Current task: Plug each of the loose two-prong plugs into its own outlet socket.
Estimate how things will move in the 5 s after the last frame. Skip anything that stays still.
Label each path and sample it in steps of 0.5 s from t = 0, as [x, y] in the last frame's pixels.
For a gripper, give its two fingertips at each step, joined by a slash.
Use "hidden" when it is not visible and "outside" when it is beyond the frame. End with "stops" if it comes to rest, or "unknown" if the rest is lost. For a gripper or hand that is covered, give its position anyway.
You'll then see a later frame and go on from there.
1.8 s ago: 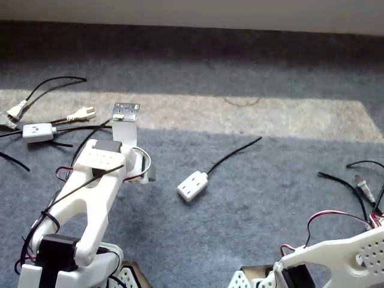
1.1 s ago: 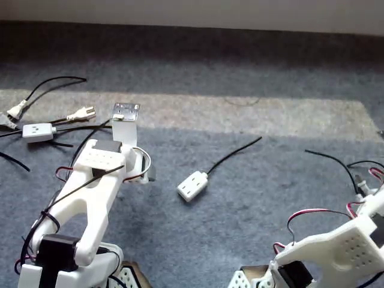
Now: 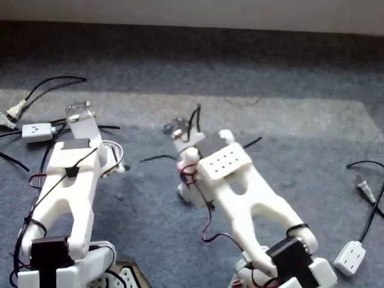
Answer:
white two-prong plug with black cord: [193, 182] [183, 216] [183, 216] [183, 216] [183, 216] [183, 216] [183, 216] [183, 216] [182, 215] [178, 207] [158, 193]
left gripper: [114, 171]/[95, 176] [111, 169]/[91, 176] [106, 166]/[88, 177] [127, 163]/[106, 173] [179, 190]/[156, 190] [200, 212]/[178, 213] [200, 211]/[179, 215] [198, 218]/[181, 226] [194, 218]/[182, 225] [187, 213]/[178, 219] [165, 200]/[157, 205]
right gripper: [196, 197]/[205, 190] [188, 228]/[197, 219] [191, 208]/[206, 195] [289, 178]/[308, 172] [340, 199]/[357, 200] [326, 221]/[344, 226] [326, 222]/[344, 227] [326, 222]/[344, 227] [331, 225]/[346, 230] stops

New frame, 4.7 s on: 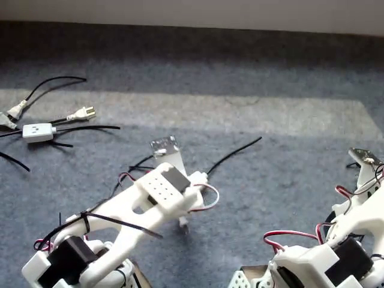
white two-prong plug with black cord: [175, 203] [147, 186] [119, 169] [97, 156] [98, 155] [98, 155] [98, 155] [98, 155] [111, 144] [133, 127] [155, 109]
left gripper: [184, 209]/[175, 215] [153, 195]/[145, 198] [123, 181]/[114, 181] [99, 169]/[89, 168] [101, 170]/[89, 168] [103, 171]/[89, 169] [104, 173]/[90, 170] [101, 173]/[90, 170] [112, 162]/[102, 159] [133, 145]/[123, 142] [154, 128]/[143, 124]
right gripper: [332, 226]/[347, 231] [332, 228]/[345, 234] [331, 229]/[344, 237] [330, 231]/[342, 239] [330, 231]/[342, 239] [330, 231]/[342, 239] [330, 231]/[342, 239] [330, 231]/[342, 239] [327, 230]/[339, 237] [323, 227]/[334, 234] [318, 225]/[329, 232]

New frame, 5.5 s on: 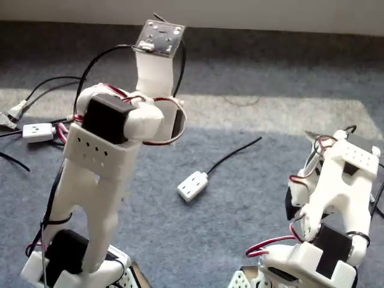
white two-prong plug with black cord: [173, 98] [161, 76] [164, 91] [166, 106] [177, 110] [191, 120] [208, 139] [204, 138] [206, 140] [216, 151] [220, 156]
left gripper: [175, 113]/[163, 110] [167, 89]/[155, 90] [172, 104]/[160, 104] [177, 119]/[164, 118] [190, 120]/[178, 122] [204, 129]/[192, 131] [220, 150]/[208, 150] [219, 147]/[206, 148] [222, 147]/[209, 150] [232, 159]/[219, 160] [234, 165]/[221, 163]
right gripper: [297, 211]/[307, 215] [269, 182]/[277, 184] [268, 186]/[276, 188] [267, 191]/[274, 192] [269, 178]/[275, 180] [268, 172]/[274, 174] [257, 165]/[262, 165] [245, 163]/[250, 162] [234, 170]/[238, 169] [232, 169]/[236, 168] [234, 169]/[239, 168]

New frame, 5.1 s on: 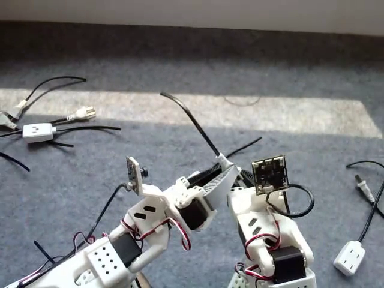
white two-prong plug with black cord: [221, 157] [219, 165] [215, 168] [208, 163] [202, 159] [192, 152] [179, 143] [168, 142] [172, 150] [178, 156] [180, 159]
left gripper: [235, 166]/[221, 163] [236, 168]/[222, 166] [233, 167]/[220, 165] [226, 160]/[213, 160] [218, 153]/[207, 155] [208, 149]/[197, 152] [197, 148]/[187, 152] [186, 150]/[177, 156] [188, 159]/[178, 164] [193, 166]/[183, 170] [195, 169]/[186, 174]
right gripper: [235, 170]/[240, 169] [245, 160]/[249, 160] [254, 153]/[259, 153] [264, 149]/[268, 148] [273, 145]/[277, 144] [277, 142]/[280, 143] stops

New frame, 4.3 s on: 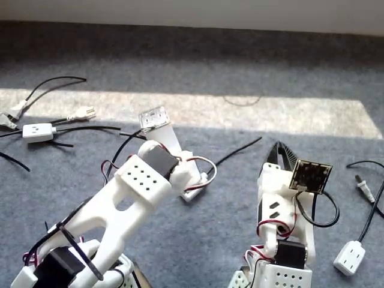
white two-prong plug with black cord: [178, 154] [179, 158] [181, 161] [182, 164] [183, 163] [185, 159] [188, 157] [191, 158] [189, 155] [192, 158] [193, 160]
left gripper: [192, 164]/[182, 169] [194, 167]/[185, 172] [196, 170]/[187, 176] [197, 173]/[189, 180] [196, 174]/[188, 180] [197, 171]/[189, 177] [200, 170]/[192, 176] [202, 170]/[193, 176] [200, 168]/[192, 174] [202, 171]/[193, 176] [202, 172]/[193, 178]

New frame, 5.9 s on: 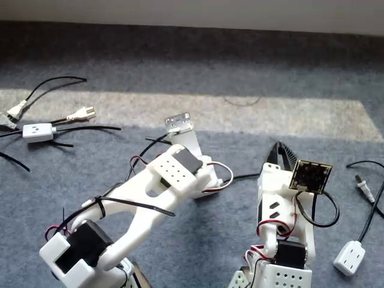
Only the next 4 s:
white two-prong plug with black cord: [198, 169] [199, 169] [200, 169] [200, 169] [200, 169] [200, 169] [200, 169] [200, 169] [201, 160]
white outlet socket with black cord: [208, 185] [210, 184] [212, 182] [213, 181] [213, 181] [213, 181] [213, 181] [213, 181] [211, 178]
left gripper: [206, 179]/[196, 183] [191, 149]/[174, 157] [177, 119]/[152, 132] [144, 113]/[118, 133] [108, 134]/[87, 159] [109, 137]/[90, 161] [109, 137]/[90, 161] [112, 136]/[93, 160] [112, 136]/[93, 160]
right gripper: [277, 142]/[281, 142] [278, 141]/[286, 143] [278, 141]/[291, 143] [275, 144]/[291, 146] [262, 151]/[279, 153] [242, 158]/[262, 159] [223, 178]/[234, 164] [219, 191]/[220, 171] [213, 188]/[212, 170]

